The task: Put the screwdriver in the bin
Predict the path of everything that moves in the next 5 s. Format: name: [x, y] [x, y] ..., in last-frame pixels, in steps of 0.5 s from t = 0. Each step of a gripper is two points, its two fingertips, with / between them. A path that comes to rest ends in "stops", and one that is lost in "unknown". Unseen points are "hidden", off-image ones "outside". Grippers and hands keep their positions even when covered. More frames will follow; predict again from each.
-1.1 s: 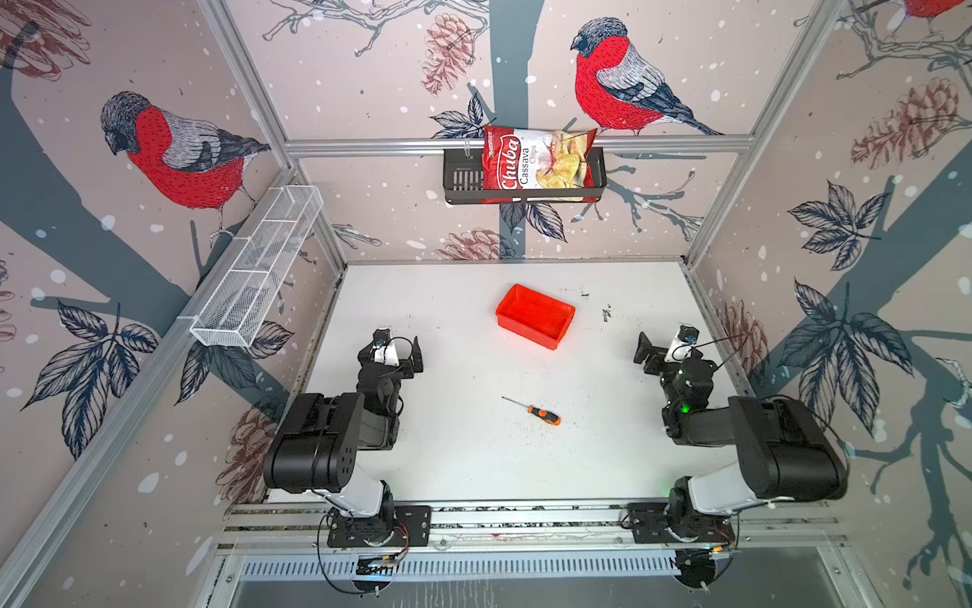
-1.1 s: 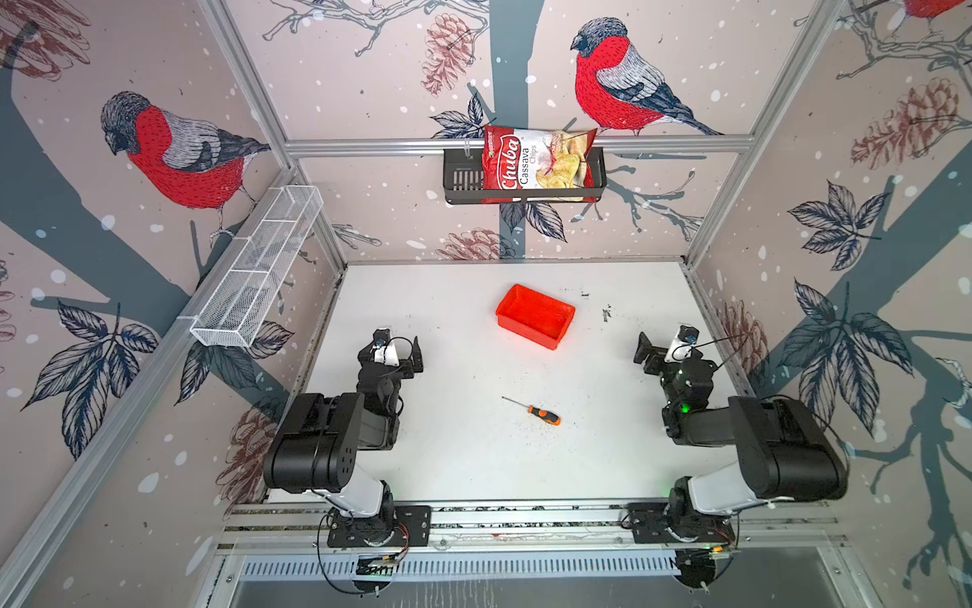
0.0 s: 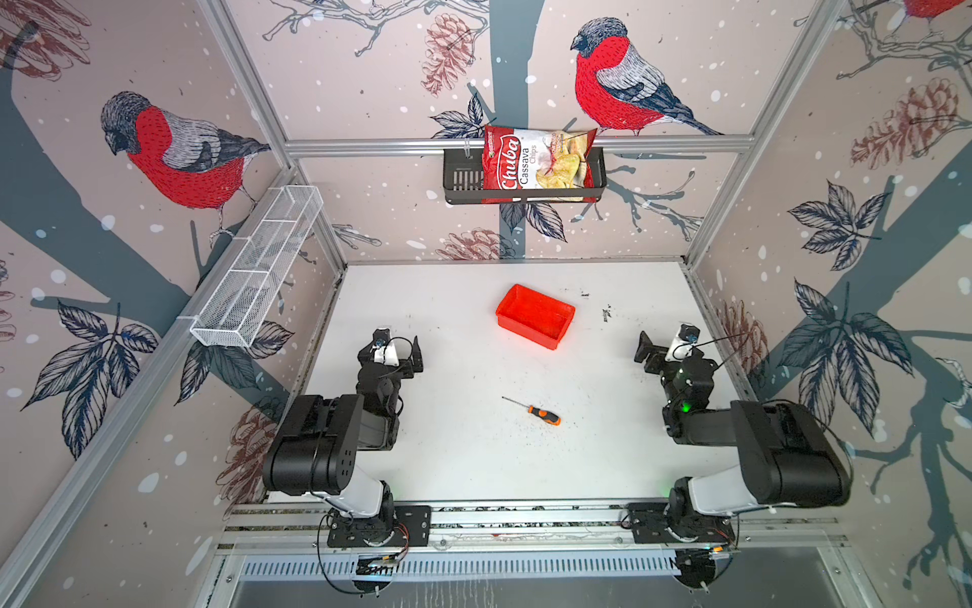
orange and black screwdriver: [533, 410] [533, 410] [533, 410] [533, 410] [533, 410] [533, 410] [534, 409] [533, 403] [530, 387] [530, 356] [536, 326]
left gripper: [416, 336]/[375, 339] [427, 324]/[381, 322] [459, 347]/[427, 321] [469, 379]/[444, 343] [469, 393]/[445, 356] [467, 396]/[443, 361] [466, 397]/[442, 362] [466, 398]/[442, 363] [467, 394]/[442, 361] [471, 386]/[444, 352] [485, 374]/[458, 338]
right gripper: [642, 331]/[680, 336] [627, 321]/[668, 322] [582, 343]/[617, 331] [532, 412]/[557, 384] [526, 428]/[546, 399] [532, 421]/[547, 401] [537, 416]/[546, 405] [537, 410]/[545, 403] [534, 396]/[542, 388] [533, 365]/[541, 357] [539, 334]/[546, 326]

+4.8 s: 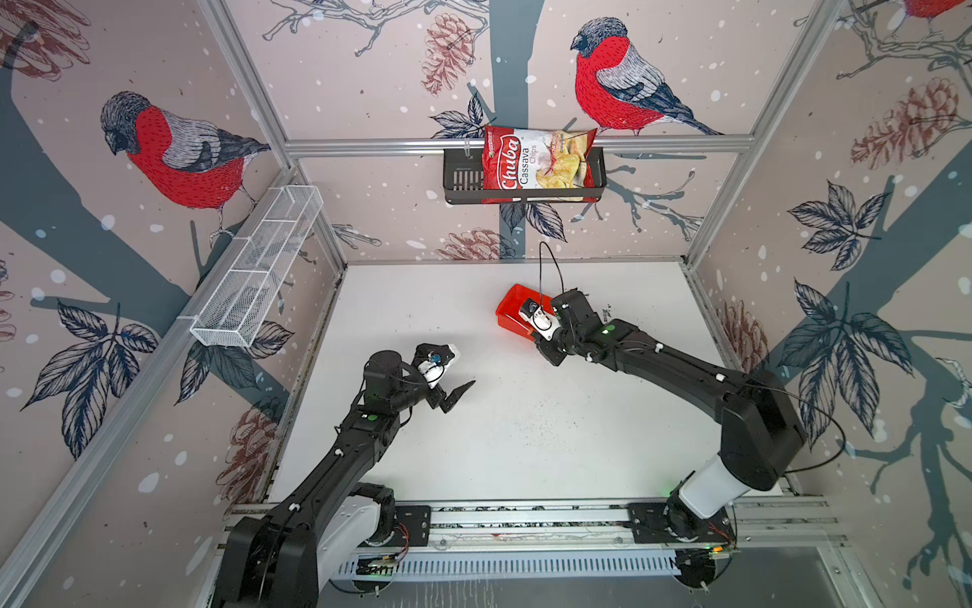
left gripper: [475, 380]/[448, 345] [498, 365]/[472, 329] [504, 357]/[480, 321] [507, 356]/[482, 318] [506, 357]/[480, 319] [498, 349]/[469, 317] [476, 339]/[438, 319] [437, 348]/[394, 343] [421, 345]/[377, 347] [419, 337]/[377, 341] [416, 339]/[375, 342]
right gripper: [536, 342]/[544, 334] [542, 324]/[548, 316] [541, 323]/[547, 315] [538, 325]/[545, 317] [536, 327]/[546, 317] [544, 323]/[562, 309] [569, 323]/[597, 310] [616, 333]/[651, 331] [640, 337]/[678, 341] stops

